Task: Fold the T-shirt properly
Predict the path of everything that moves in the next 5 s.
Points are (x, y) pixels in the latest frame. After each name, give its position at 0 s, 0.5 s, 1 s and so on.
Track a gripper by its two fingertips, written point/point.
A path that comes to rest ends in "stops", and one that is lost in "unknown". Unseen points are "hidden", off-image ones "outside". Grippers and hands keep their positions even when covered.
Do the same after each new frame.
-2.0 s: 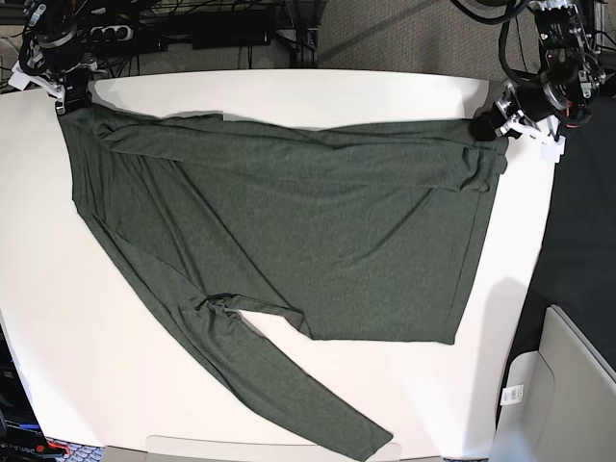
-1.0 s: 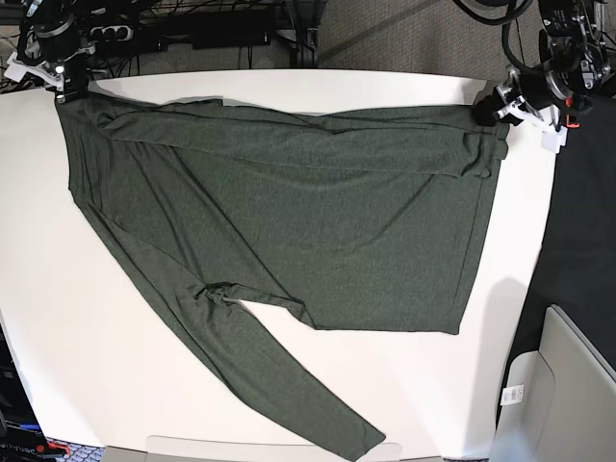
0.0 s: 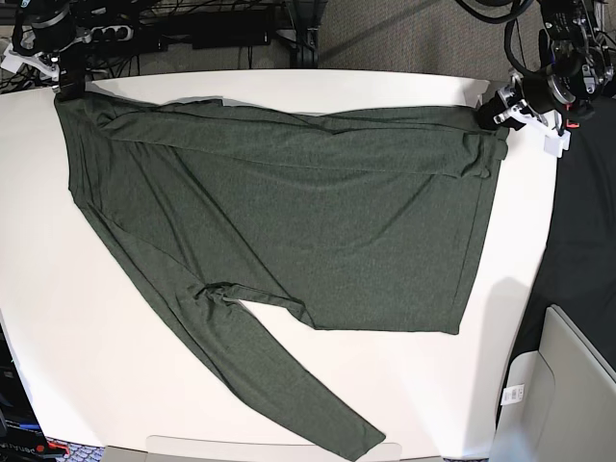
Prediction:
robot's left gripper: (486, 119)/(480, 123) (480, 118)/(479, 119) (487, 101)/(487, 102) (490, 99)/(489, 99) (489, 98)/(481, 100) (513, 126)/(506, 129) (522, 186)/(514, 189) (500, 230)/(492, 234) (474, 268)/(465, 271) (481, 295)/(470, 300) (479, 303)/(464, 311)
robot's right gripper: (83, 100)/(83, 88) (83, 99)/(83, 88) (72, 97)/(73, 85) (57, 99)/(57, 87) (63, 97)/(64, 85) (62, 98)/(60, 86) (21, 119)/(16, 108) (36, 188)/(27, 178) (87, 241)/(76, 232) (92, 259)/(80, 250) (92, 260)/(81, 251)

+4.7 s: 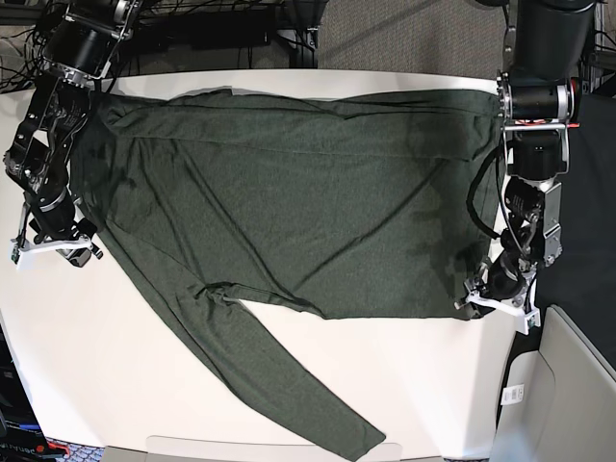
dark green long-sleeved T-shirt: (288, 223) (288, 223) (288, 223) (288, 223) (288, 223) (287, 222) (287, 221) (287, 221) (287, 221) (287, 214) (287, 200)
robot's left gripper: (485, 305)/(470, 313) (479, 306)/(464, 314) (478, 288)/(462, 295) (463, 284)/(448, 290) (453, 280)/(451, 281) (449, 267)/(447, 267) (454, 266)/(452, 266) (453, 269)/(452, 269) (453, 268)/(452, 268) (454, 272)/(453, 272) (497, 262)/(496, 263)
robot's right gripper: (92, 259)/(80, 250) (92, 260)/(81, 250) (93, 259)/(81, 250) (93, 262)/(81, 253) (91, 268)/(79, 258) (121, 310)/(106, 305) (134, 295)/(117, 290) (150, 277)/(116, 272) (150, 270)/(136, 267) (137, 274)/(135, 274) (145, 242)/(143, 242)

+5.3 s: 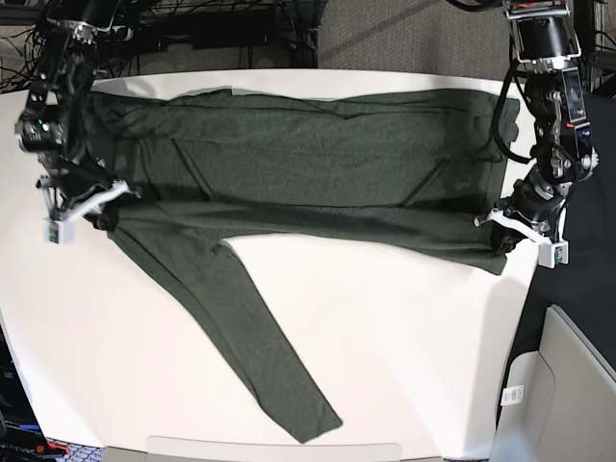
dark green long-sleeved T-shirt: (287, 188) (281, 176) (284, 180) (282, 179) (282, 179) (282, 179) (282, 179) (282, 178) (282, 177) (282, 171) (282, 169)
robot's left gripper: (497, 246)/(496, 246) (501, 216)/(500, 217) (509, 210)/(507, 210) (499, 181)/(498, 181) (516, 180)/(499, 182) (517, 193)/(496, 195) (516, 194)/(495, 196) (514, 200)/(493, 203) stops
robot's right gripper: (115, 218)/(113, 218) (95, 199)/(93, 198) (90, 197)/(88, 197) (87, 196)/(85, 196) (84, 206)/(80, 205) (133, 249)/(106, 246) (180, 267)/(155, 267) (180, 260)/(176, 260) (184, 248)/(182, 248) (194, 168)/(193, 169) (209, 144)/(207, 145)

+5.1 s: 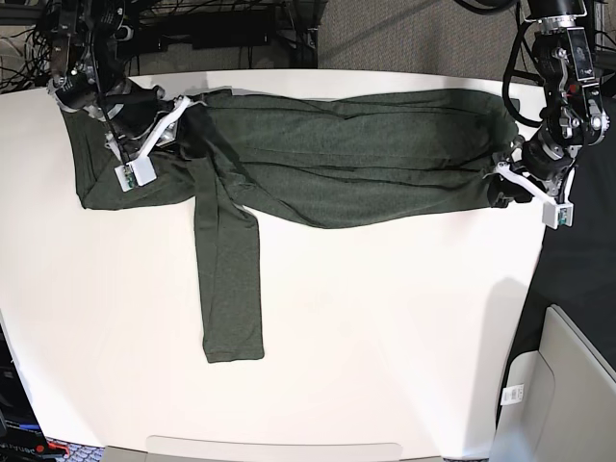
dark green long-sleeved T-shirt: (282, 168) (282, 168) (282, 168) (282, 168) (282, 168) (283, 166) (286, 160) (288, 155) stops
robot's left gripper: (513, 198)/(492, 200) (512, 198)/(491, 201) (510, 197)/(489, 200) (509, 197)/(488, 200) (509, 197)/(488, 200) (509, 197)/(488, 200) (509, 198)/(488, 200) (509, 198)/(488, 201) (509, 198)/(488, 201) (530, 189)/(508, 194) (531, 157)/(508, 162)
robot's right gripper: (203, 146)/(197, 148) (183, 193)/(152, 201) (192, 269)/(163, 269) (223, 295)/(194, 295) (230, 281)/(207, 283) (261, 262)/(259, 262) (342, 243)/(341, 244) (420, 190)/(418, 192) (439, 146)/(437, 151) (407, 166)/(387, 193) (314, 169)/(290, 193)

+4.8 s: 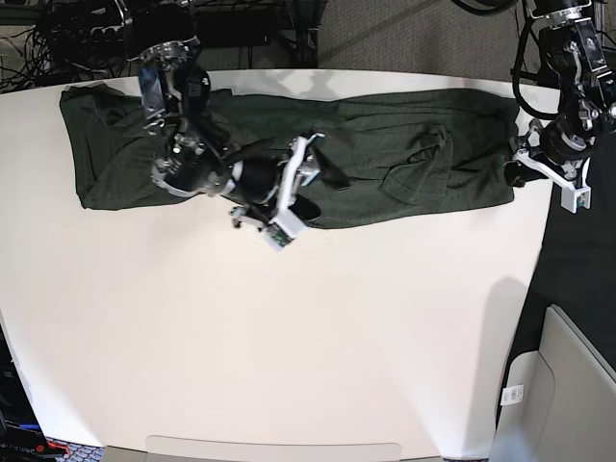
dark green long-sleeved T-shirt: (288, 155) (288, 155) (288, 155) (287, 155) (283, 155) (261, 156) (239, 157) (228, 156) stops
robot's left gripper: (532, 171)/(509, 176) (528, 149)/(506, 155) (514, 150)/(491, 155) (496, 151)/(474, 156) (471, 149)/(462, 150) (461, 186)/(456, 185) (380, 201)/(376, 200) (308, 196)/(305, 196) (275, 172)/(265, 172) (357, 184)/(342, 182) (381, 166)/(367, 165)
robot's right gripper: (336, 176)/(312, 201) (296, 171)/(270, 194) (281, 176)/(255, 198) (280, 177)/(254, 200) (269, 182)/(242, 203) (205, 184)/(178, 199) (186, 182)/(158, 196) (173, 185)/(145, 198) (169, 190)/(141, 203) (170, 183)/(142, 195) (126, 171)/(98, 182)

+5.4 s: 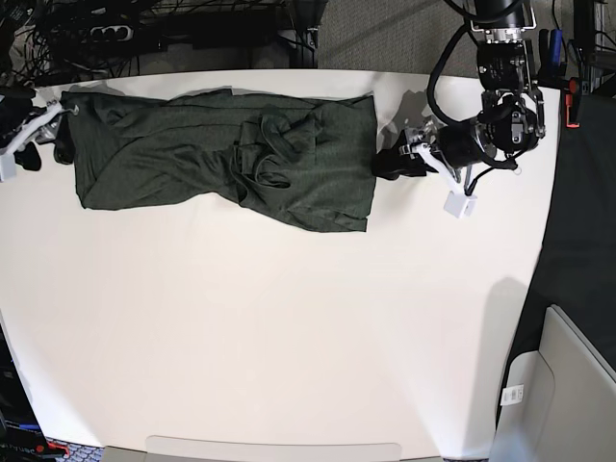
dark green long-sleeved T-shirt: (225, 156) (225, 156) (225, 155) (224, 154) (224, 154) (226, 154) (231, 154) (232, 153) (238, 152) (272, 155) (281, 157)
robot's left gripper: (395, 168)/(376, 168) (379, 160)/(361, 161) (357, 152)/(350, 152) (355, 151)/(350, 151) (354, 151)/(349, 151) (354, 151)/(349, 151) (354, 149)/(349, 149) stops
robot's right gripper: (69, 151)/(41, 157) (36, 141)/(7, 144) (31, 126)/(5, 125) (76, 150)/(51, 149) (96, 148)/(72, 147) (115, 147)/(93, 145) (146, 145)/(125, 146) (142, 139)/(139, 139) (124, 166)/(122, 167) (249, 189)/(247, 190) (336, 193)/(334, 195)

